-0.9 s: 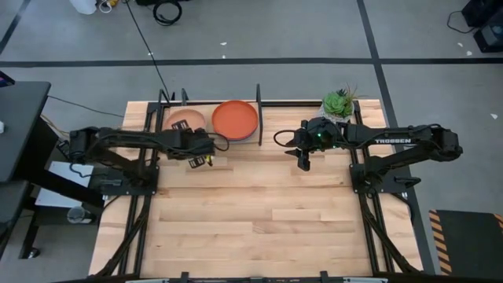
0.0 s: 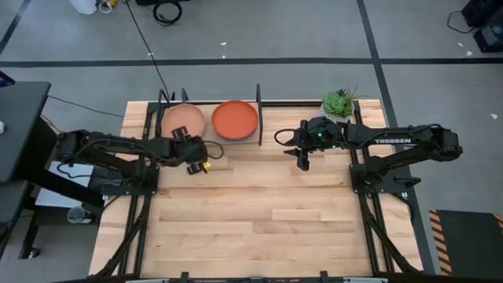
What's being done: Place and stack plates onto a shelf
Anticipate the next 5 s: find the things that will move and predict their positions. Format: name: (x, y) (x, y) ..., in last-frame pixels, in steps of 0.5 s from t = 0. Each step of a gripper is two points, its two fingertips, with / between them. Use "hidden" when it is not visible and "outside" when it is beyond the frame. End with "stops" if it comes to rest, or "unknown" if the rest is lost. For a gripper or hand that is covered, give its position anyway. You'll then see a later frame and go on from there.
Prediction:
robot's left gripper: (194, 141)/(197, 150) (214, 156)/(216, 166) (204, 168)/(205, 175) (197, 164)/(198, 171) stops
robot's right gripper: (283, 152)/(284, 146) (286, 150)/(287, 144) (292, 146)/(293, 141) (302, 149)/(302, 145) stops

